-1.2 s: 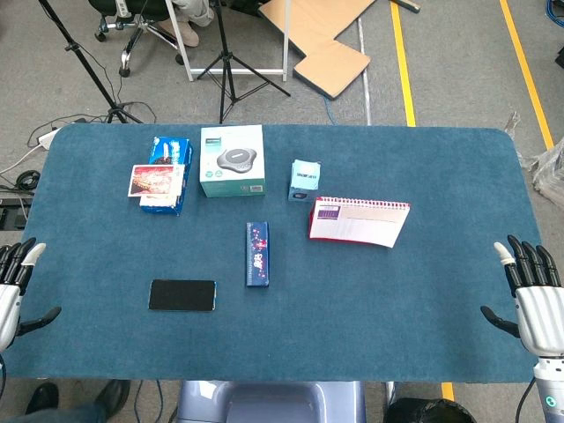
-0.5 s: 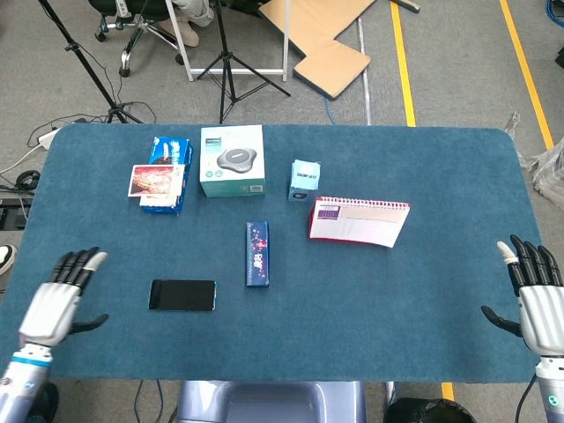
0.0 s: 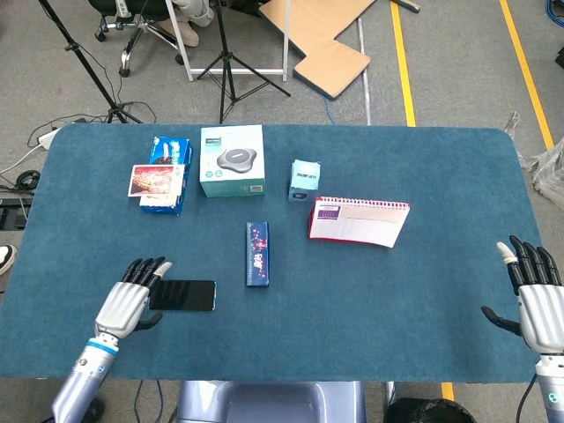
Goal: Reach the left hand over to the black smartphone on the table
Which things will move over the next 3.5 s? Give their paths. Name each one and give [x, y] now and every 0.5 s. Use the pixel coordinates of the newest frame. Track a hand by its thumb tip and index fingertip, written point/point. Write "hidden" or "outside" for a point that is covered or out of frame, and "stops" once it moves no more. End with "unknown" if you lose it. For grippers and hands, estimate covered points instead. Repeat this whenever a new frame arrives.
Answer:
black smartphone: [182, 295] [182, 295] [182, 295] [183, 293] [181, 290] [180, 287] [182, 281] [185, 268]
left robot hand: [161, 315]/[170, 263] [178, 315]/[189, 267] [185, 313]/[195, 267] [187, 310]/[196, 266] [183, 306]/[195, 272] [181, 297]/[195, 273] [182, 282]/[197, 264] [182, 261]/[196, 243]

